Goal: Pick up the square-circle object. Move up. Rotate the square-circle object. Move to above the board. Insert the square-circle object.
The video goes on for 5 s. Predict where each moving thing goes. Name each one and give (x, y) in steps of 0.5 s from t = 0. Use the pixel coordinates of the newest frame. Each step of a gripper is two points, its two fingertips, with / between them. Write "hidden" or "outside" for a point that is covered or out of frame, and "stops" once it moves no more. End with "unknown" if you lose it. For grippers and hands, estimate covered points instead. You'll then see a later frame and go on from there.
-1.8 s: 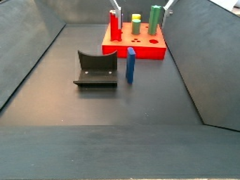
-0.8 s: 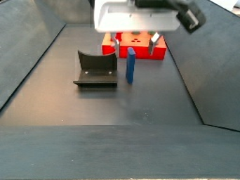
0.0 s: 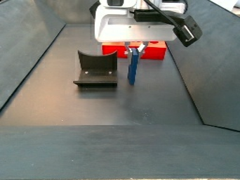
blue square-circle block: (133, 66) (132, 62) (132, 58) (139, 43) (148, 25) (155, 11) (157, 13) (155, 26) (152, 43) (150, 58) (149, 60)
gripper: (127, 63)/(139, 62) (127, 63)/(139, 62) (125, 60)/(138, 59) (131, 40)/(144, 40) (144, 15)/(159, 15) outside outside/(166, 0) (149, 19)/(163, 19) (146, 39)/(159, 39) (144, 56)/(156, 55) (143, 57)/(155, 57)

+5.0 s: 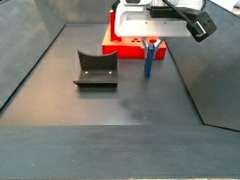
blue square-circle block: (149, 60) (149, 60) (149, 60) (149, 60) (149, 60) (149, 60) (149, 60) (149, 60) (149, 61) (149, 55) (150, 40)
gripper: (143, 57)/(155, 57) (136, 49)/(163, 49) (138, 35)/(168, 36) (139, 33)/(168, 38) (141, 31)/(166, 40) (144, 30)/(163, 42) (149, 30)/(158, 42) (150, 35)/(156, 48) (148, 50)/(153, 64) (148, 53)/(150, 59) (149, 35)/(151, 41)

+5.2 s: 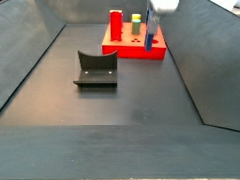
blue square-circle block: (150, 33) (152, 13) (154, 0) hidden hidden hidden hidden hidden hidden (155, 1) (156, 5)
gripper: (149, 26)/(152, 32) (151, 2)/(154, 7) outside outside outside outside outside outside outside outside (151, 2)/(160, 2)

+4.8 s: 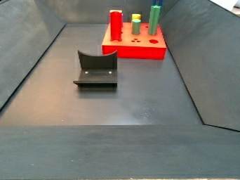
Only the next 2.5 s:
blue square-circle block: (156, 3) (155, 9) (152, 13) (153, 15) (154, 18) (154, 20)
gripper: outside (150, 7)/(158, 7) (147, 11)/(156, 11) (149, 15)/(157, 15) (149, 18)/(158, 18) (149, 20)/(158, 20)

